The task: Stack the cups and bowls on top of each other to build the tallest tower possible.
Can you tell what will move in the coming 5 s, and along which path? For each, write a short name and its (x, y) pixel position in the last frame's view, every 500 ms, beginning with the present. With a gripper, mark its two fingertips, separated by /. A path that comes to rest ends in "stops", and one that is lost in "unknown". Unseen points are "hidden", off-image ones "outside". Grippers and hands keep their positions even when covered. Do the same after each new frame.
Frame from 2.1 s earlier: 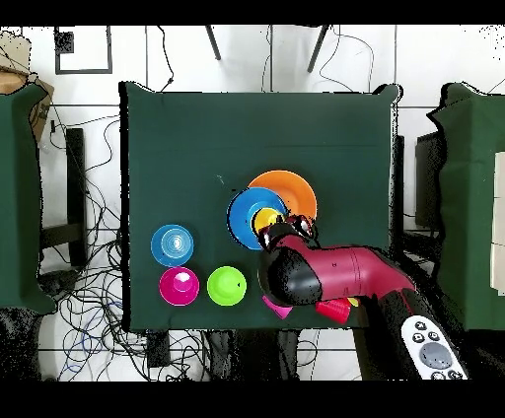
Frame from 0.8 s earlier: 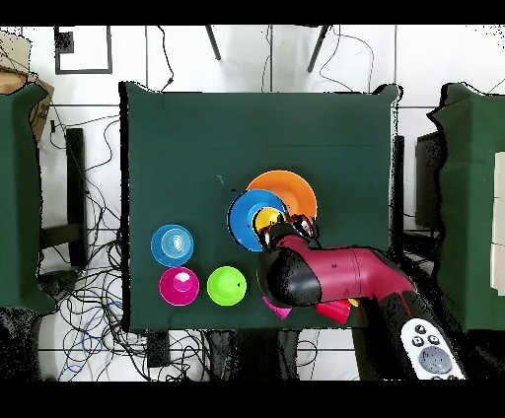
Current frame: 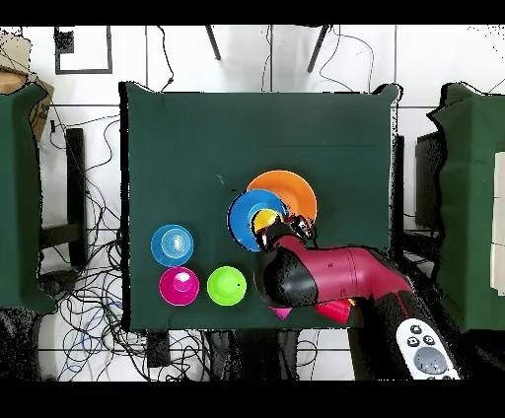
yellow cup: (268, 222) (267, 223) (269, 222) (272, 221) (270, 218) (248, 217) (263, 204) stops
large blue bowl: (258, 220) (258, 221) (258, 221) (258, 220) (259, 221) (256, 214) (259, 205) stops
gripper: (283, 217)/(283, 217) (275, 220)/(291, 214) (277, 221)/(293, 215) (284, 216)/(300, 210) (292, 215)/(309, 210) (295, 212)/(312, 207) (293, 210)/(310, 204) (298, 204)/(317, 200) (305, 200)/(325, 197) (298, 204)/(318, 201) (268, 199)/(287, 193)

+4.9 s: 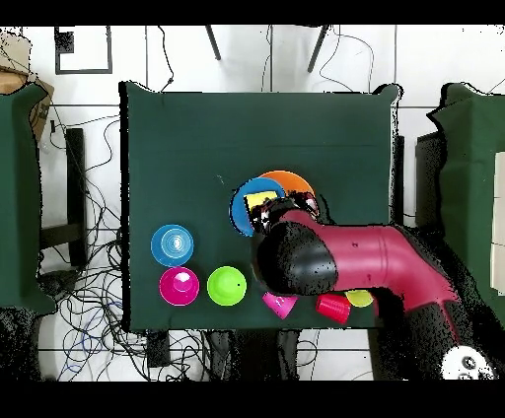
gripper: (267, 199)/(285, 193) (253, 204)/(270, 197) (253, 211)/(270, 204) (260, 217)/(277, 210) (262, 223)/(278, 216) (246, 225)/(262, 218) (241, 228)/(258, 222) (239, 229)/(255, 224) (234, 229)/(249, 223) (235, 235)/(251, 230) (235, 234)/(250, 229)

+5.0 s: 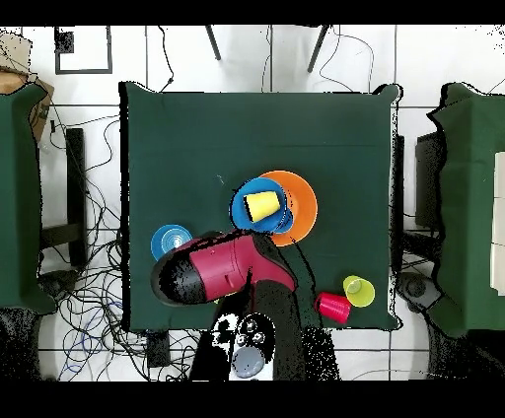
gripper: (235, 236)/(250, 231) (232, 228)/(248, 225) (219, 230)/(235, 227) (211, 232)/(228, 229) (190, 238)/(207, 235) (168, 240)/(185, 237) (168, 245)/(185, 243) (175, 246)/(191, 245) (186, 248)/(202, 247) stops

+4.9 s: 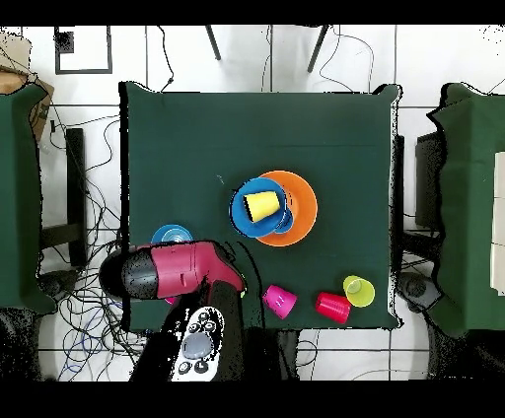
gripper: (188, 251)/(204, 251) (185, 247)/(201, 247) (177, 244)/(193, 243) (172, 241)/(187, 240) (174, 237)/(189, 237) (177, 234)/(192, 233) (179, 233)/(195, 233) (180, 231)/(195, 231) (178, 221)/(194, 220) (181, 215)/(196, 215) (181, 215)/(197, 215)

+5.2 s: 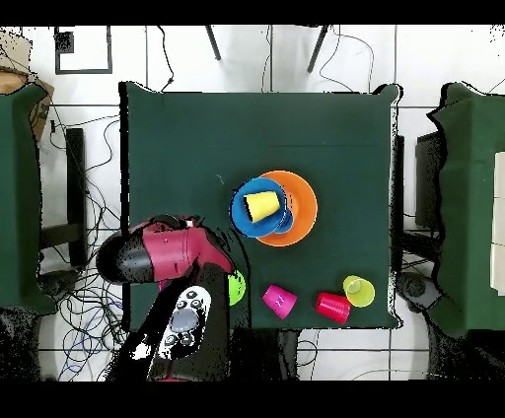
gripper: (182, 216)/(197, 215) (186, 220)/(201, 220) (190, 224)/(205, 224) (192, 228)/(207, 228) (198, 231)/(213, 231) (204, 235)/(218, 235) (204, 237)/(218, 237) (203, 237)/(218, 237) (203, 236)/(217, 236) (201, 237)/(215, 236) (196, 241)/(210, 240)

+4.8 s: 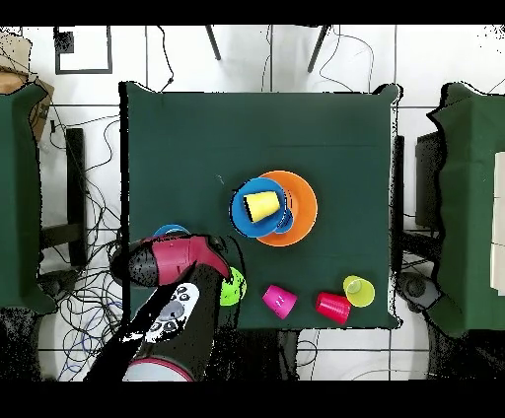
gripper: (200, 237)/(214, 237) (191, 242)/(205, 242) (180, 241)/(193, 240) (180, 237)/(193, 237) (182, 235)/(196, 235) (183, 234)/(197, 234) (185, 232)/(199, 232) (184, 232)/(198, 233) (182, 232)/(196, 233) (184, 233)/(197, 234) (187, 236)/(200, 237)

